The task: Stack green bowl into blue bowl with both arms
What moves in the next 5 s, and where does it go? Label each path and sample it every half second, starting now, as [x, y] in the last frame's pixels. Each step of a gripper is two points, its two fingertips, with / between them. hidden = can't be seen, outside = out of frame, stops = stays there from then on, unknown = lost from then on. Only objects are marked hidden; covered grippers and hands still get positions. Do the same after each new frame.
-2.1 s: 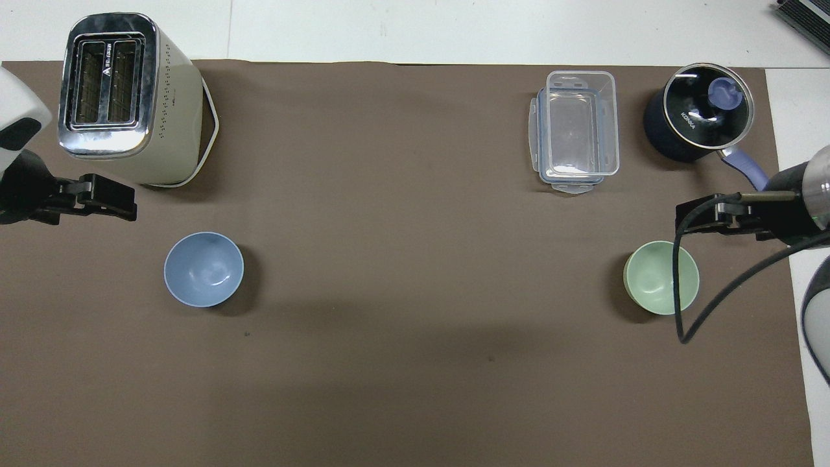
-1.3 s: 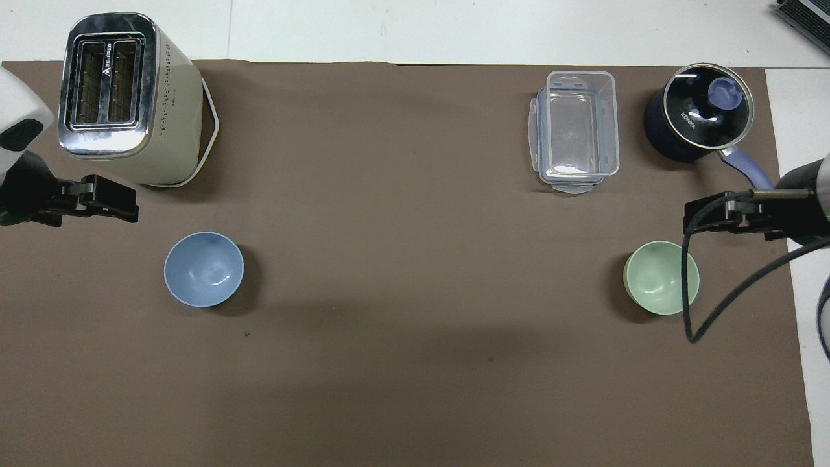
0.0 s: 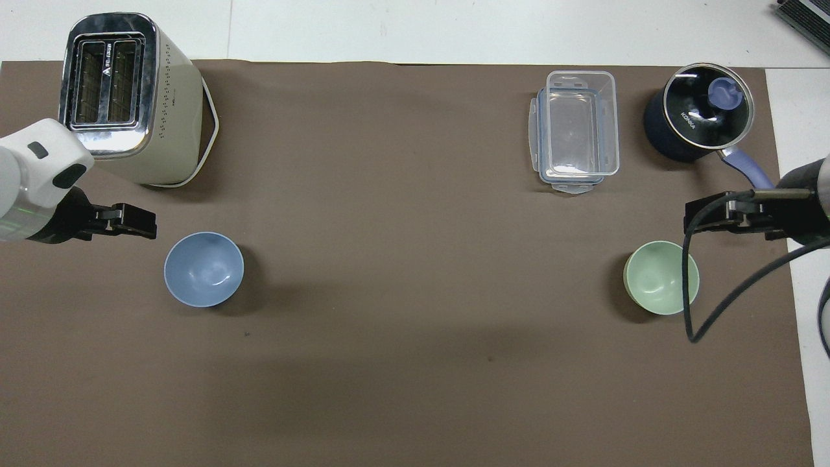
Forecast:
blue bowl: [204, 270] [204, 270] [204, 270] [206, 269] [211, 266] [234, 260] [295, 264] [338, 276] [380, 306] stops
left gripper: [156, 217]/[156, 235] [179, 254]/[179, 267] [190, 265]/[189, 278] [193, 268]/[193, 280] [188, 261]/[190, 272] [212, 257]/[215, 267] [271, 260]/[273, 270] [316, 270]/[316, 280] [365, 301]/[365, 311] [366, 296]/[366, 307] [322, 267]/[322, 281]
right gripper: [686, 205]/[685, 230] [686, 205]/[685, 230] [686, 205]/[685, 230] [687, 205]/[685, 230] [688, 205]/[687, 229] [696, 204]/[693, 228] [704, 202]/[701, 226] [711, 198]/[708, 221] [691, 209]/[690, 228] [667, 235]/[668, 248] [663, 241]/[664, 254]

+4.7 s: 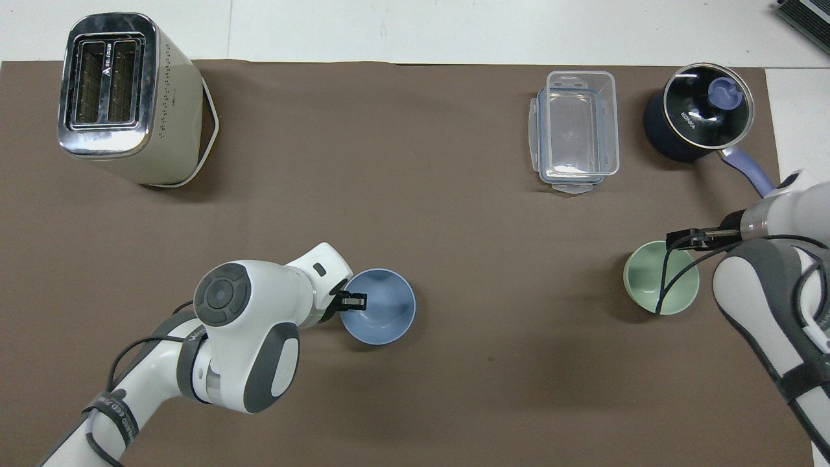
green bowl: [661, 278] [661, 278] [659, 275] [655, 270] [631, 278] [511, 292] [407, 303] [382, 304] stops
left gripper: [366, 296]/[366, 307] [296, 250]/[295, 265] [214, 213]/[213, 233] [127, 203]/[126, 227] [115, 202]/[116, 226] [96, 200]/[97, 224] stops
right gripper: [667, 235]/[668, 248] [661, 245]/[662, 258] [662, 254]/[664, 265] [682, 258]/[684, 269] [658, 266]/[661, 278] [533, 281]/[537, 294] [420, 294]/[423, 306] [392, 295]/[395, 307] [389, 296]/[392, 306] [385, 297]/[387, 306] [387, 287]/[389, 300]

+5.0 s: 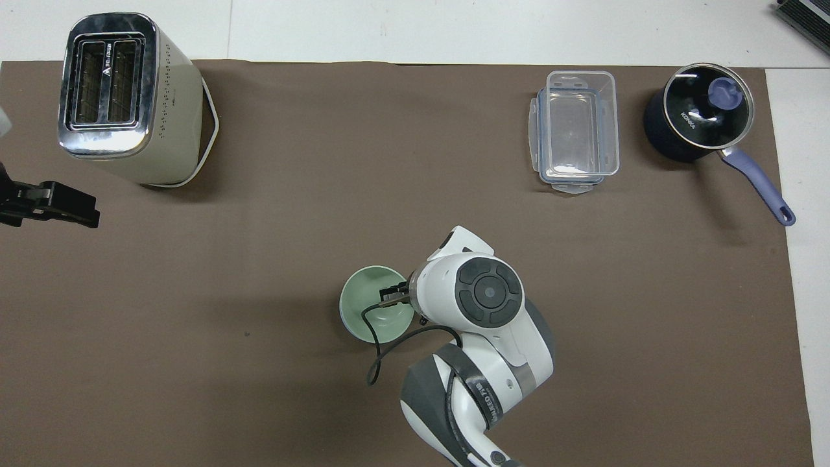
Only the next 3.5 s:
right gripper: [380, 291]/[383, 304] [518, 221]/[519, 240] [587, 189]/[587, 210] [601, 187]/[601, 210] [611, 186]/[611, 210] [627, 185]/[627, 209] [675, 192]/[673, 217] [718, 200]/[713, 227]

